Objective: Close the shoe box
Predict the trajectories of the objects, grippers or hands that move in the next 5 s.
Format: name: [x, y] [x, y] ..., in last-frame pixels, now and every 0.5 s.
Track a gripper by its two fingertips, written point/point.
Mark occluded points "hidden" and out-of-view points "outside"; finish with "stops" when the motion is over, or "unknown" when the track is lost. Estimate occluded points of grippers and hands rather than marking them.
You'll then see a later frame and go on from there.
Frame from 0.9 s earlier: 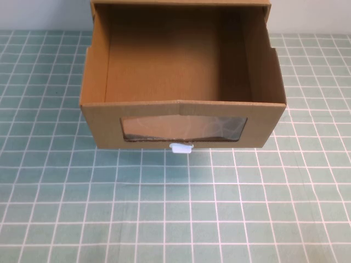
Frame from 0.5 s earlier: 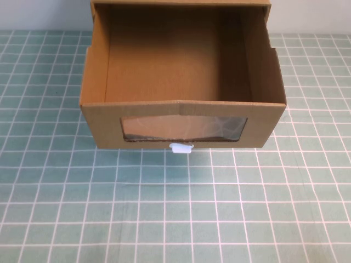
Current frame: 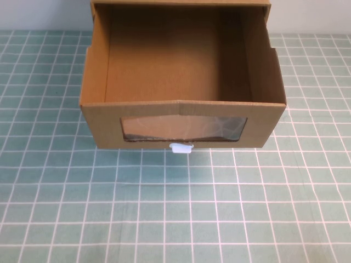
brown cardboard shoe box drawer: [183, 77] [183, 77] [183, 77] [183, 77] [183, 77] [183, 77] [183, 77] [183, 77] [182, 74] [180, 68] [180, 58]
left gripper: outside outside outside [45, 13]/[44, 23] outside [106, 0]/[103, 2] [106, 0]/[103, 2] [106, 0]/[103, 2] [111, 0]/[108, 2] [122, 0]/[118, 2] [129, 0]/[126, 3]
right gripper: outside outside outside outside outside outside outside outside [270, 138]/[271, 149] [202, 99]/[203, 110] [179, 59]/[180, 70]

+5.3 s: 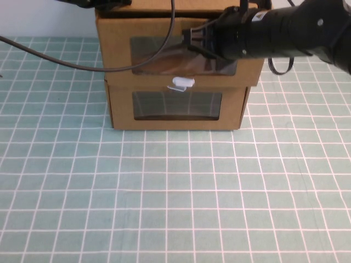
brown cardboard shoe box drawer: [181, 50] [180, 44] [180, 38] stops
left gripper: [131, 1]/[129, 4] [131, 1]/[129, 4] outside [59, 2]/[58, 11] [37, 90]/[38, 97] [9, 200]/[13, 205] [3, 222]/[8, 226] stops
right gripper: [184, 33]/[185, 44] [179, 25]/[182, 38] [188, 14]/[190, 25] [284, 66]/[285, 76] outside outside outside outside outside outside outside

